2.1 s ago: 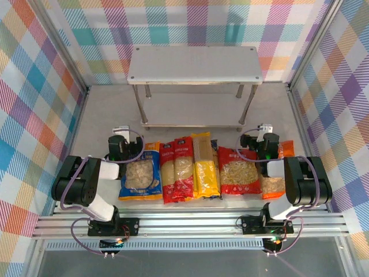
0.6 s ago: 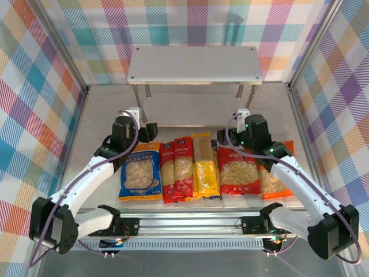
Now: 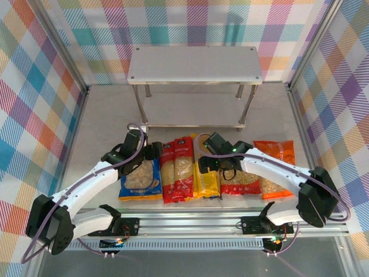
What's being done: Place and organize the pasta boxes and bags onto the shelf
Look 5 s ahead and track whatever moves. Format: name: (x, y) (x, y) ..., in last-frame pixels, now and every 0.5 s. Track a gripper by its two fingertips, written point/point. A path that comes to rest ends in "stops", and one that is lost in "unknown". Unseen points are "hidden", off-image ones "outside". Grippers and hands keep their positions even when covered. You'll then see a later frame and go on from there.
yellow spaghetti bag: (205, 166) (205, 166) (205, 165) (206, 165) (212, 158) (218, 129) (220, 111) (222, 109) (224, 107) stops
robot's left gripper: (144, 148)/(159, 147) (146, 152)/(161, 150) (147, 152)/(162, 150) (148, 151)/(162, 150) (148, 151)/(162, 149) (149, 151)/(163, 149) (148, 150)/(162, 149) (148, 150)/(162, 149) (147, 151)/(162, 150) (147, 154)/(161, 153) (158, 164)/(173, 166)
robot's right gripper: (204, 167)/(223, 164) (195, 177)/(216, 173) (196, 182)/(215, 178) (202, 181)/(209, 179) (209, 176)/(213, 175) (216, 142)/(220, 141) (219, 127)/(223, 127) (220, 120)/(224, 120) (221, 117)/(231, 116) (221, 116)/(236, 115) (219, 124)/(236, 122)

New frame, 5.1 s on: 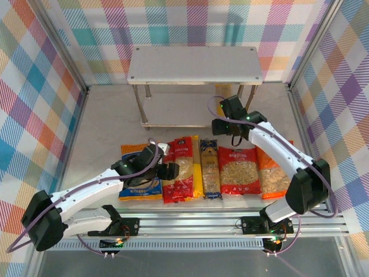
red spaghetti bag: (183, 167) (183, 167) (183, 167) (184, 167) (185, 167) (179, 158) (166, 136) (162, 116) (162, 110) (160, 109) (160, 108)
robot's left gripper: (162, 166)/(177, 169) (173, 175)/(189, 179) (175, 179)/(192, 183) (180, 181)/(189, 183) (185, 180)/(186, 180) (175, 173)/(178, 173) (160, 149)/(162, 149) (161, 128)/(163, 128) (159, 120)/(161, 120) (158, 118)/(160, 118) (154, 114)/(162, 115)
robot's right gripper: (217, 128)/(234, 126) (213, 144)/(231, 142) (214, 144)/(234, 142) (214, 144)/(235, 142) (215, 144)/(235, 141) (216, 143)/(237, 141) (214, 142)/(235, 140) (212, 142)/(233, 140) (212, 143)/(232, 140) stops

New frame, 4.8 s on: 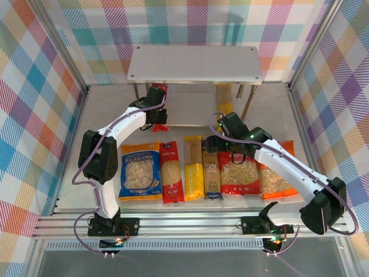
red spaghetti bag: (171, 172) (171, 172) (171, 172) (171, 172) (171, 172) (171, 172) (171, 172) (172, 172) (174, 172) (185, 160) (200, 139)
robot's left gripper: (157, 117)/(160, 117) (153, 113)/(162, 113) (147, 116)/(161, 117) (149, 147)/(163, 148) (130, 141)/(147, 141) (127, 142)/(145, 142) (127, 142)/(145, 142) (127, 142)/(145, 142) (130, 143)/(147, 143) (135, 143)/(152, 143) (140, 146)/(156, 146)
robot's right gripper: (211, 145)/(231, 142) (210, 146)/(231, 143) (207, 150)/(227, 146) (188, 172)/(207, 166) (166, 188)/(184, 180) (163, 189)/(182, 181) (163, 190)/(181, 182) (170, 187)/(178, 184) (173, 186)/(179, 184) (184, 180)/(190, 178) (204, 157)/(209, 156)

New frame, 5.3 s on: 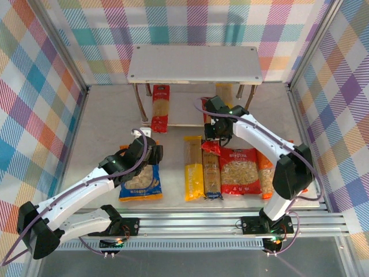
red spaghetti bag: (210, 126) (208, 117) (207, 109) (210, 108) stops
robot's left gripper: (142, 146)/(158, 147) (146, 148)/(161, 149) (148, 151)/(163, 152) (148, 155)/(163, 155) (151, 158)/(166, 160) (160, 167)/(176, 169) (177, 171)/(193, 174) (185, 174)/(202, 177) (186, 175)/(203, 178) (192, 175)/(197, 176) (193, 175)/(196, 175)
robot's right gripper: (209, 137)/(214, 137) (208, 124)/(212, 124) (208, 119)/(213, 119) (210, 117)/(215, 117) (209, 115)/(223, 113) (211, 115)/(229, 113) (214, 128)/(233, 127) (215, 129)/(234, 128) stops

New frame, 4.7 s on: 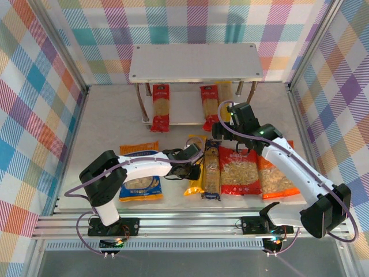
yellow spaghetti bag: (196, 165) (193, 167) (185, 168) (181, 156) (181, 128) (179, 113) (177, 107) stops
robot's left gripper: (194, 175)/(197, 175) (188, 176)/(191, 177) (181, 174)/(183, 175) (175, 167)/(177, 168) (177, 132)/(179, 133) (176, 118)/(178, 118) (175, 111)/(177, 112) (172, 111)/(174, 111) (170, 110)/(177, 111) (164, 105)/(174, 106) (158, 139)/(168, 141)
robot's right gripper: (217, 129)/(236, 128) (217, 129)/(237, 128) (218, 129)/(238, 128) (215, 132)/(235, 131) (213, 136)/(233, 133) (213, 134)/(233, 132) (212, 135)/(232, 133) (209, 138)/(229, 136) (209, 145)/(229, 142) (205, 161)/(224, 158) (201, 182)/(220, 180)

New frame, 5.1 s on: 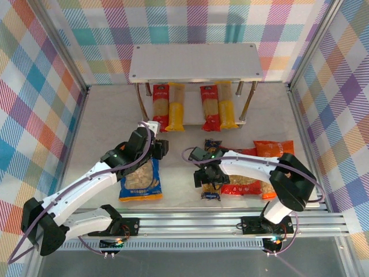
dark blue spaghetti bag: (212, 170) (212, 170) (209, 169) (202, 172) (201, 166) (197, 139) (195, 116) (195, 110) (194, 108) stops
robot's left gripper: (156, 141)/(166, 143) (154, 140)/(164, 141) (153, 141)/(163, 142) (152, 141)/(162, 142) (148, 140)/(159, 142) (149, 140)/(160, 141) (148, 139)/(159, 140) (147, 139)/(158, 141) (146, 139)/(158, 141) (145, 140)/(157, 141) (143, 141)/(155, 142)
robot's right gripper: (201, 183)/(220, 181) (201, 182)/(220, 181) (202, 181)/(213, 181) (201, 184)/(204, 184) (204, 184)/(208, 183) (197, 152)/(200, 152) (194, 122)/(197, 122) (194, 121)/(197, 121) (194, 117)/(197, 117) (193, 115)/(197, 115) (189, 110)/(201, 109)

